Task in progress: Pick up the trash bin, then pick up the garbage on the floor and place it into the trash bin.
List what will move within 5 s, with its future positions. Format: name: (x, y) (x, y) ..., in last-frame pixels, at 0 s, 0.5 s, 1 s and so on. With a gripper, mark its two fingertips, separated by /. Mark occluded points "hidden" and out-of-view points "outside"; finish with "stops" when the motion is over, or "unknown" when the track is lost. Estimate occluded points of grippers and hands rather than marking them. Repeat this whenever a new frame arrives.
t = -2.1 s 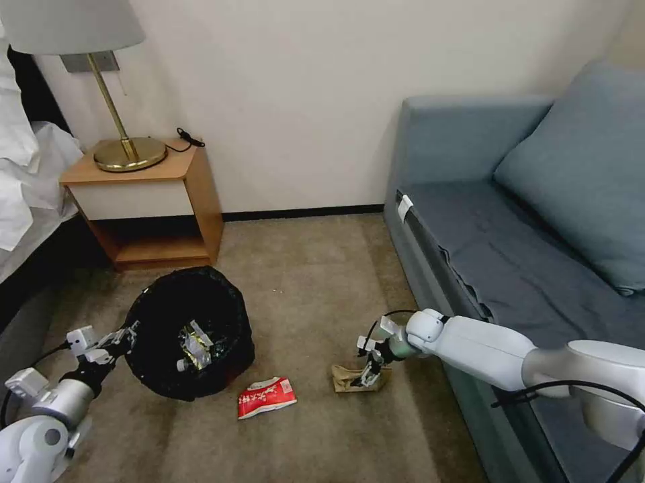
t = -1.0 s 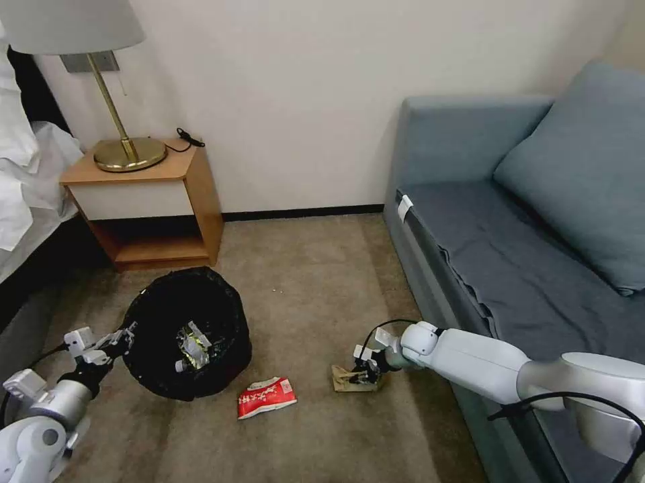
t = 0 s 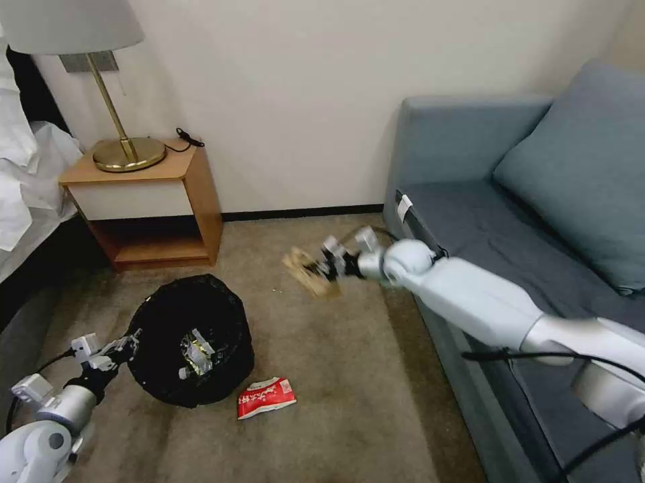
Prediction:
trash bin with black liner: (190, 340) (190, 338) (191, 337) (192, 335) (182, 338) (168, 338) (162, 337) stops
crumpled brown paper bag: (310, 273) (265, 291) (219, 309) (173, 327) (178, 351) (167, 355) (161, 355) stops
robot's left gripper: (144, 324)/(145, 324) (148, 321)/(149, 320) (148, 321)/(150, 320) (146, 320)/(147, 320) (136, 322)/(138, 322) (116, 325)/(117, 325) (113, 322)/(114, 321) (111, 325)/(112, 324) stops
robot's right gripper: (306, 266)/(306, 266) (181, 242)/(181, 242) (171, 301)/(171, 302) (174, 303)/(168, 316) (197, 255)/(176, 286) (248, 251)/(224, 280) (263, 324)/(250, 358) (272, 356)/(265, 392) (270, 365)/(263, 400) (271, 382)/(266, 409) (269, 394)/(267, 402)

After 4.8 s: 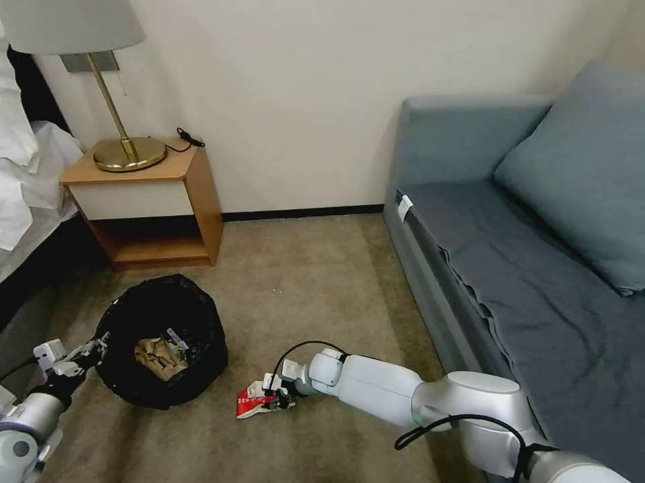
trash bin with black liner: (161, 341) (164, 340) (174, 339) (179, 337) (183, 336) (187, 334) (188, 333) (190, 333) (193, 335) (201, 341) (214, 352)
crumpled brown paper bag: (160, 358) (164, 357) (173, 356) (177, 354) (181, 352) (185, 350) (186, 350) (187, 350) (189, 353) (194, 359) (203, 369)
red and white wrapper: (263, 398) (265, 395) (279, 345) (236, 331) (193, 318) (150, 304) (168, 320) (186, 331) (203, 336) (218, 345) (227, 356)
robot's left gripper: (112, 328)/(113, 327) (116, 327)/(117, 326) (128, 324)/(129, 323) (133, 319)/(135, 319) (139, 318)/(140, 317) (142, 318)/(143, 317) (142, 316)/(143, 315) (141, 317)/(143, 317) (145, 320)/(146, 319) (158, 326)/(159, 325) (170, 334)/(171, 334)
robot's right gripper: (269, 391)/(265, 406) (270, 393)/(270, 394) (284, 339)/(284, 339) (279, 228)/(279, 229) (176, 231)/(176, 231) (160, 308)/(159, 308) (180, 324)/(177, 329) (192, 310)/(177, 337) (217, 261)/(191, 296) (347, 204)/(312, 224) (426, 233)/(384, 239)

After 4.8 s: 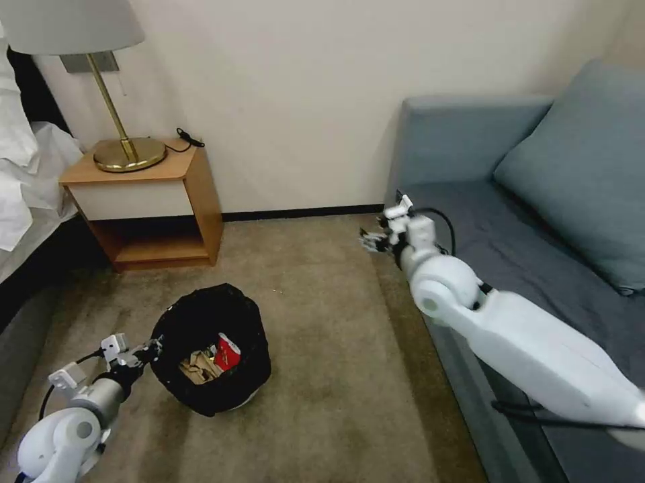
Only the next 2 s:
trash bin with black liner: (212, 349) (217, 356) (221, 360) stops
red and white wrapper: (226, 353) (229, 360) (232, 364) stops
robot's left gripper: (165, 333)/(166, 332) (174, 340)/(175, 339) (174, 347)/(175, 346) (168, 350)/(185, 341) (149, 322)/(187, 317)
robot's right gripper: (401, 217)/(361, 228) (455, 240)/(410, 243) (467, 253)/(420, 253) (485, 267)/(436, 266) (503, 277)/(452, 276)

